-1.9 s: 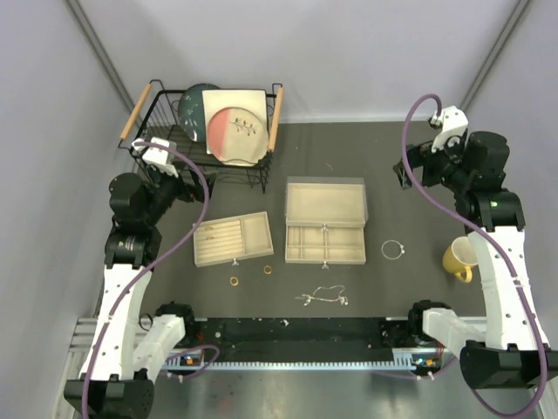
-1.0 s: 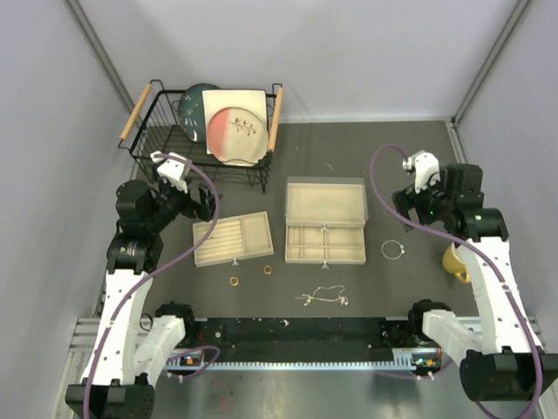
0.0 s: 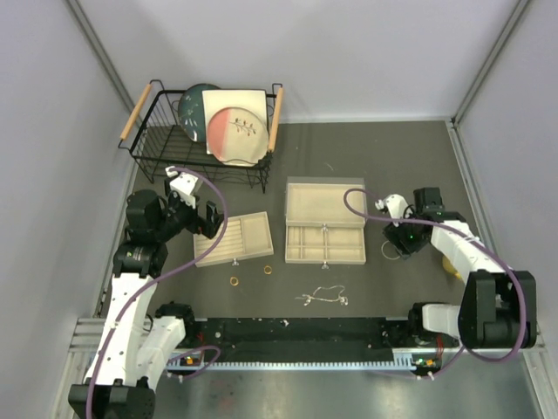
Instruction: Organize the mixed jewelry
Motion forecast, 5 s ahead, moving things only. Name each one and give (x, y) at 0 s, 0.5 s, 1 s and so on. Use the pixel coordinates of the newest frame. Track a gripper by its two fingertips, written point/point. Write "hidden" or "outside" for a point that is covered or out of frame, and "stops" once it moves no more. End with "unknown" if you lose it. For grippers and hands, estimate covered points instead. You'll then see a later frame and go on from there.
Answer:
silver bangle bracelet: (392, 250) (394, 252) (392, 243) (372, 249) (354, 246) (351, 241) (351, 240) (351, 240) hidden hidden hidden
robot's right gripper: (400, 253)/(413, 241) (400, 249)/(406, 244) (404, 238)/(404, 238) (376, 239)/(376, 239) (356, 236)/(357, 236) (355, 236)/(356, 236) (355, 234)/(360, 230) (353, 232)/(361, 225) (354, 252)/(360, 243) (351, 252)/(356, 243) (350, 248)/(355, 240)

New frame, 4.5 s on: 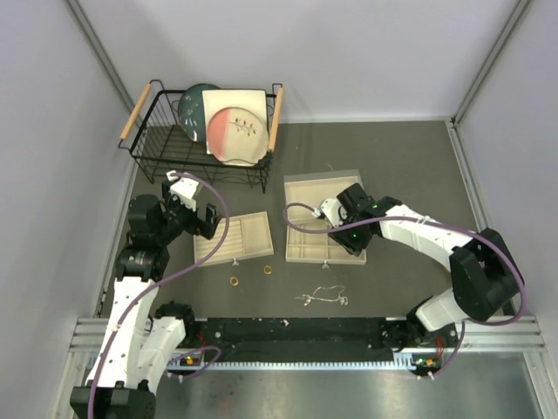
robot's right gripper: (350, 251)/(356, 243) (350, 248)/(355, 240) (351, 246)/(356, 238) (348, 247)/(355, 236) (348, 250)/(355, 239) (350, 253)/(357, 242) (351, 255)/(358, 244) (350, 254)/(356, 243) (347, 254)/(353, 242) (345, 265)/(349, 254) (343, 258)/(344, 257)

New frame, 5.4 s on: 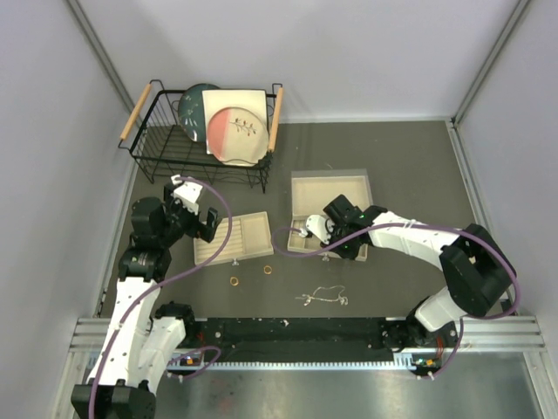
beige compartment drawer: (329, 237) (329, 236) (330, 234) (331, 231) (331, 229) (331, 229) (331, 229) (331, 228) (332, 224) (332, 217) (331, 210)
robot's right gripper: (343, 256)/(344, 255) (343, 254)/(343, 254) (346, 252)/(346, 252) (346, 245)/(346, 242) (347, 245)/(348, 238) (348, 265)/(349, 255) (345, 265)/(346, 256) (343, 260)/(345, 251) (342, 251)/(344, 242) (340, 243)/(343, 234) (337, 235)/(341, 226)

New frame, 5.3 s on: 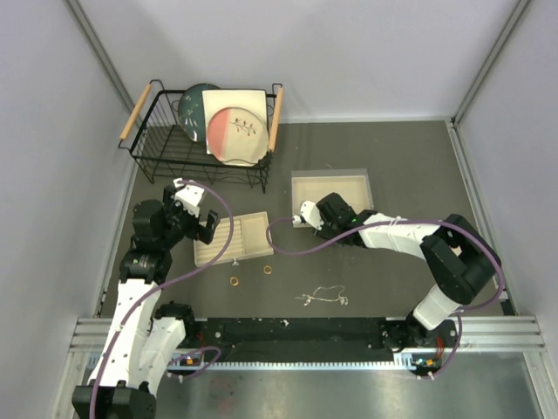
silver chain necklace: (323, 296) (323, 296) (323, 296) (323, 296) (323, 296) (323, 296) (323, 296) (323, 296) (318, 291) (288, 276) (270, 262)
robot's left gripper: (191, 202)/(218, 218) (192, 204)/(219, 219) (191, 203)/(218, 219) (188, 201)/(216, 214) (181, 201)/(211, 212) (180, 200)/(210, 210) (180, 199)/(210, 210) (180, 199)/(210, 211) (177, 200)/(207, 211) (167, 198)/(199, 205) (165, 198)/(197, 204)
robot's right gripper: (337, 234)/(340, 224) (336, 232)/(340, 222) (337, 249)/(342, 233) (323, 283)/(323, 267) (317, 298)/(315, 282) (309, 298)/(306, 282) (309, 300)/(307, 285) (307, 296)/(307, 293) (292, 279)/(291, 278) (273, 258)/(273, 258) (262, 243)/(262, 243)

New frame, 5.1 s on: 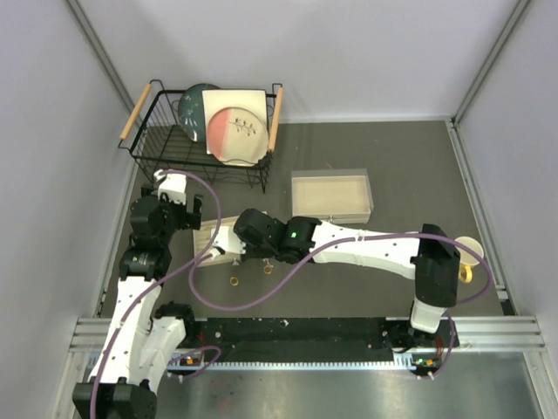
silver chain necklace: (265, 258) (260, 246) (255, 239) (254, 237) (255, 236) hidden hidden hidden hidden (255, 233) (255, 233)
robot's left gripper: (165, 198)/(197, 204) (157, 198)/(190, 201) (147, 197)/(181, 197) (145, 197)/(179, 196) (140, 196)/(173, 194) (128, 198)/(161, 192) (124, 199)/(157, 191) (123, 199)/(156, 191) (122, 199)/(155, 191) (123, 198)/(156, 191) (157, 198)/(188, 205)
robot's right gripper: (259, 239)/(259, 239) (252, 227)/(252, 227) (250, 215)/(250, 215) (251, 216)/(251, 216) (251, 218)/(251, 218) (250, 219)/(250, 218) (251, 222)/(251, 222) (248, 218)/(248, 217) (249, 221)/(249, 216) (258, 221)/(258, 214) (273, 241)/(274, 232)

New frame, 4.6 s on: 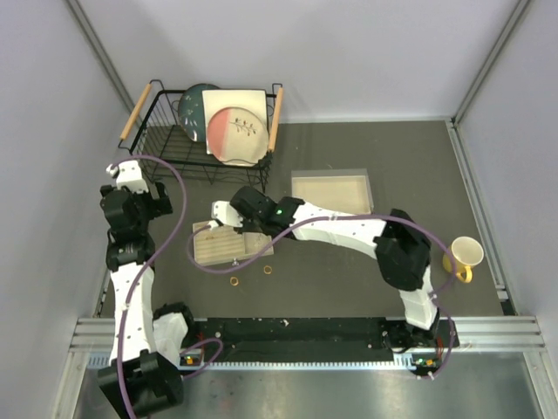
robot's left gripper: (129, 197)/(162, 192) (166, 203)/(195, 214) (172, 208)/(198, 220) (164, 205)/(192, 215) (163, 205)/(191, 215) (163, 205)/(191, 215) (162, 204)/(190, 214) (162, 202)/(190, 211) (177, 192)/(202, 201) (227, 195)/(242, 204) (237, 191)/(249, 196)
robot's right gripper: (260, 219)/(261, 211) (277, 254)/(277, 247) (272, 266)/(271, 257) (267, 269)/(265, 261) (267, 270)/(265, 263) (265, 268)/(264, 263) (264, 266)/(264, 264) (266, 264)/(266, 264) (266, 229)/(266, 229) (257, 173)/(257, 172) (257, 179)/(257, 179)

